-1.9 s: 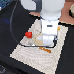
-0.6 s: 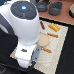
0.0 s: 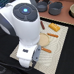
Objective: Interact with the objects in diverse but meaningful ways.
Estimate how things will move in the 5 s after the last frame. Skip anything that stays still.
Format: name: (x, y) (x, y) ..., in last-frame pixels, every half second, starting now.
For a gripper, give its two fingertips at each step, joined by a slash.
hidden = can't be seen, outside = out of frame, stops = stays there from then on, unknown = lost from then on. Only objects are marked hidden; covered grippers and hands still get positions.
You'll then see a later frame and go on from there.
gripper: (31, 54)/(32, 50) (32, 57)/(35, 46) (44, 48)/(43, 36) (52, 39)/(49, 28) (50, 40)/(47, 29) (46, 43)/(44, 32) (53, 35)/(49, 25) (55, 29)/(51, 20) (55, 25)/(51, 17) (52, 25)/(51, 16) (51, 26)/(51, 18)

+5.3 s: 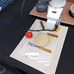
brown sausage: (42, 25) (42, 25) hidden (42, 25) (42, 25) (42, 25) (42, 25) (43, 25) (44, 25) (44, 24) (45, 24)
gripper: (49, 27)/(51, 19) (47, 27)/(49, 19) (44, 26)/(49, 20) (42, 25)/(49, 20) (42, 25)/(48, 20) (41, 24)/(47, 20) (39, 24)/(46, 21) (39, 24)/(46, 21) (42, 23)/(45, 22) (43, 23)/(44, 22) (42, 22)/(44, 21)

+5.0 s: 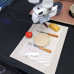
brown sausage: (45, 24) (41, 21) (37, 22) (32, 27) (27, 33) (21, 39) (17, 45) (20, 48) (19, 51) (19, 53) (20, 53)
gripper: (42, 22)/(44, 21) (38, 18)/(40, 17) (34, 19)/(36, 19) (29, 24)/(31, 24) (22, 30)/(24, 29) (16, 37)/(18, 36) (14, 43)/(16, 41) (16, 46)/(18, 44) (17, 49)/(19, 48) (15, 52)/(17, 51) (17, 51)/(21, 48)

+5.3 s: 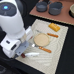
gripper: (19, 51)/(25, 44) (24, 47)/(30, 38) (33, 41)/(37, 32) (39, 39)/(41, 31) (44, 37)/(47, 28) (46, 32)/(51, 25) (49, 29)/(52, 22) (51, 28)/(55, 21) (52, 28)/(56, 22) (52, 28)/(56, 21) (52, 27)/(56, 21)

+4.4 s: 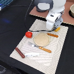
yellow bread loaf: (54, 27) (55, 27) (55, 27) (55, 27) (54, 27) (55, 28) (53, 25) (51, 21) (48, 19) (44, 21) (41, 23)
gripper: (52, 28)/(56, 22) (52, 26)/(56, 21) (51, 27)/(56, 21) (51, 27)/(56, 22) (51, 28)/(55, 23) (51, 27)/(54, 24) (53, 23)/(57, 20) (50, 18)/(53, 15) (44, 18)/(47, 15) (40, 20)/(42, 17) (35, 23)/(38, 20)

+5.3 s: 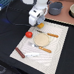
red toy strawberry: (29, 35) (29, 35) (29, 35) (29, 35) (29, 35) (29, 35) (29, 35) (29, 35) (28, 37) (30, 36) (33, 34)
gripper: (36, 23)/(39, 21) (37, 22)/(40, 18) (37, 21)/(40, 16) (35, 23)/(36, 17) (29, 29)/(32, 22) (26, 32)/(29, 25) (26, 34)/(30, 26) (26, 37)/(29, 29) (25, 39)/(27, 34) (25, 39)/(27, 34) (33, 31)/(35, 27)

